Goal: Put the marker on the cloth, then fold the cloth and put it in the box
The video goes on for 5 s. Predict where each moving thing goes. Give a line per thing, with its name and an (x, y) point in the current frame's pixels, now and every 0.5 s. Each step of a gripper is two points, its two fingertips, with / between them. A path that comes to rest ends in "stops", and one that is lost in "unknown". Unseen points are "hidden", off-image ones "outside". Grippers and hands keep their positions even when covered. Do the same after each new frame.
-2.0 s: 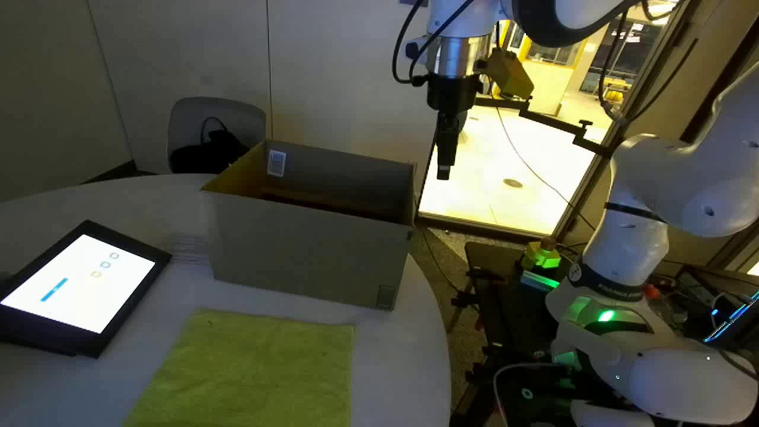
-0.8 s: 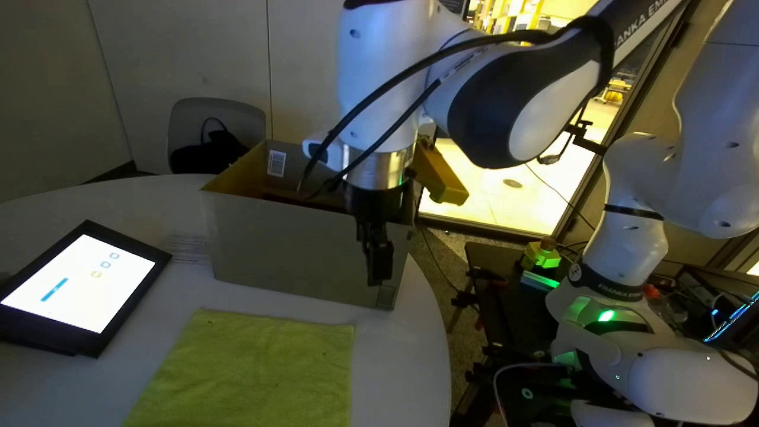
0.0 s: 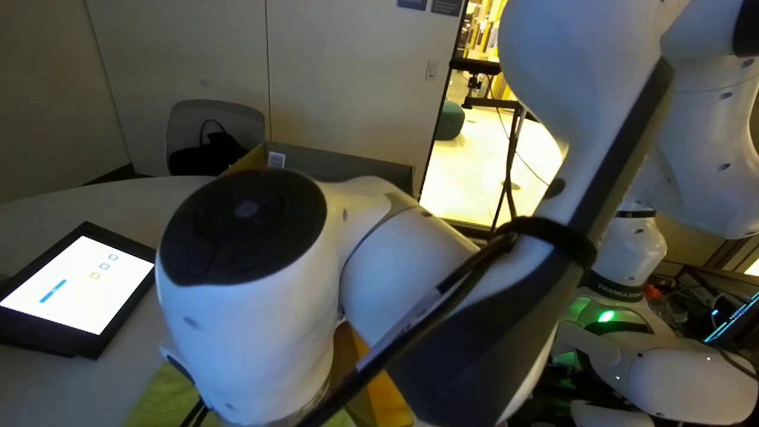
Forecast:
gripper: (280, 400)/outside outside outside outside outside outside outside outside (221, 417)/(220, 426) (273, 384)/(272, 392) (284, 378)/(282, 386)

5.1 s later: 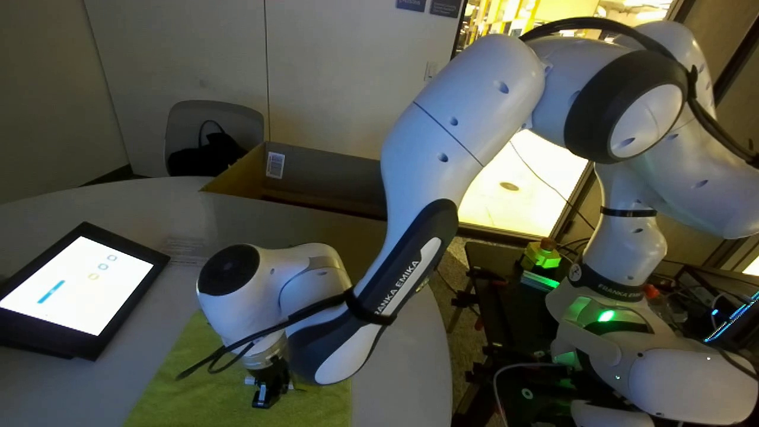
black and white marker: (273, 383) (277, 383) (277, 383) (277, 383) (277, 383) (277, 383) (277, 383) (279, 382) (285, 377) stops
gripper: (284, 379)/(282, 387) (291, 362)/(281, 391) (321, 319)/(306, 362) (355, 326)/(335, 363) (365, 337)/(342, 369) (362, 336)/(336, 362) (354, 329)/(326, 351) (357, 332)/(329, 354) (352, 337)/(335, 351) (337, 352)/(336, 354) (318, 363)/(317, 365)

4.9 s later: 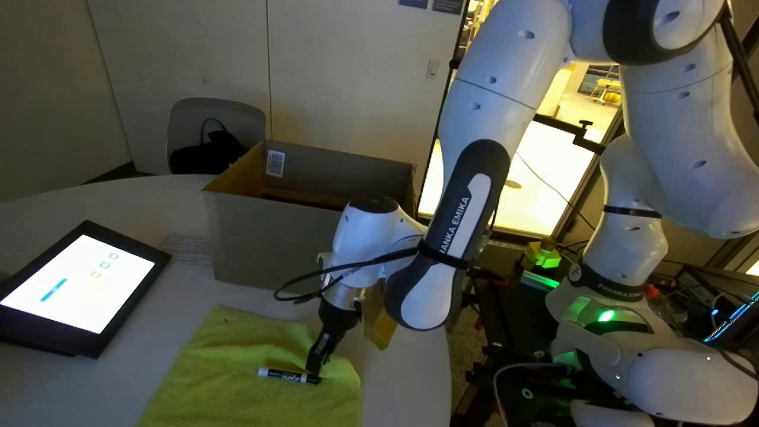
yellow-green cloth: (257, 377) (249, 391) (247, 415) stops
gripper: (324, 362)/(323, 364) (320, 396)/(320, 398) outside outside outside outside outside outside outside outside outside

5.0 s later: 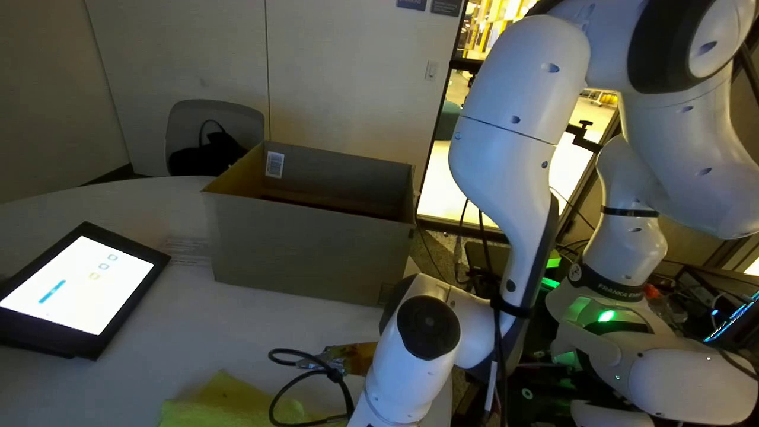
gripper: outside outside outside (281, 401)/(290, 404) (243, 398)/(262, 416) (215, 385)/outside (212, 379)/outside (215, 377)/outside (216, 389)/outside (211, 387)/outside (210, 384)/outside

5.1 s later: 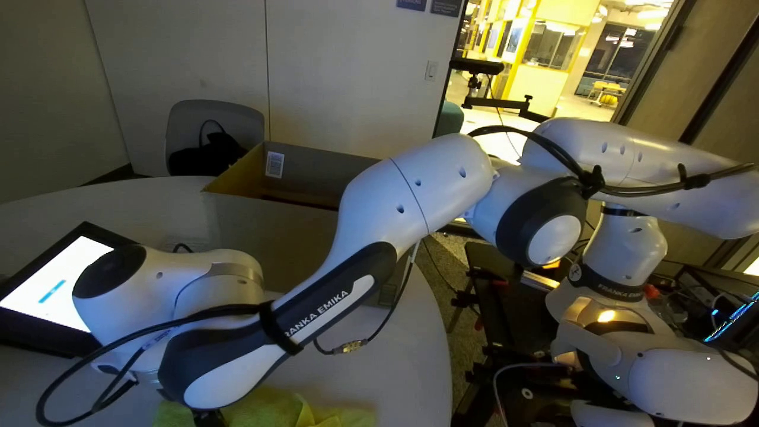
yellow-green cloth: (254, 410) (253, 410) (248, 410) (257, 405) (268, 399) (280, 389) (287, 403) (320, 417) hidden hidden hidden
gripper: (205, 383)/(222, 425) (187, 386)/(221, 413) (179, 392)/(222, 401) (205, 395)/(222, 392) (254, 360)/(259, 358) (271, 348)/(278, 346) (274, 378)/(280, 378) (331, 384)/(338, 382) outside outside outside

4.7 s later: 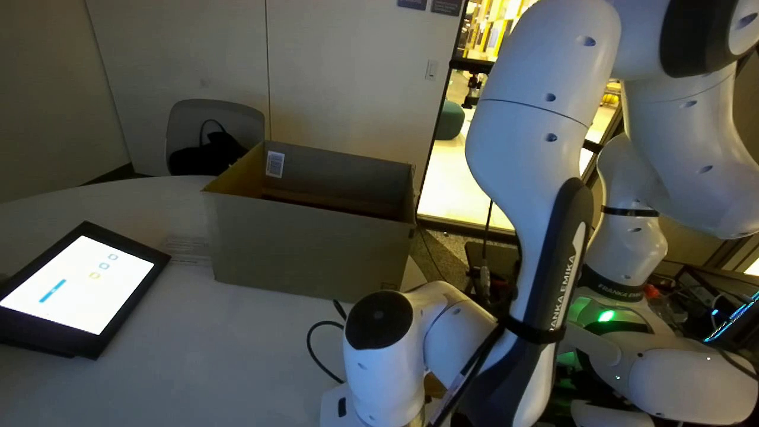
yellow-green cloth: hidden hidden (363, 419) (363, 419) (363, 419) (361, 417) (358, 415) (355, 408) (345, 384) (307, 313) (298, 212)
gripper: outside outside (362, 405)/outside (376, 392)/outside (371, 392)/outside (361, 390)/outside (362, 393)/outside (362, 394)/(372, 417) (355, 372)/(360, 382) (320, 299)/(322, 308) (308, 204)/(306, 210)

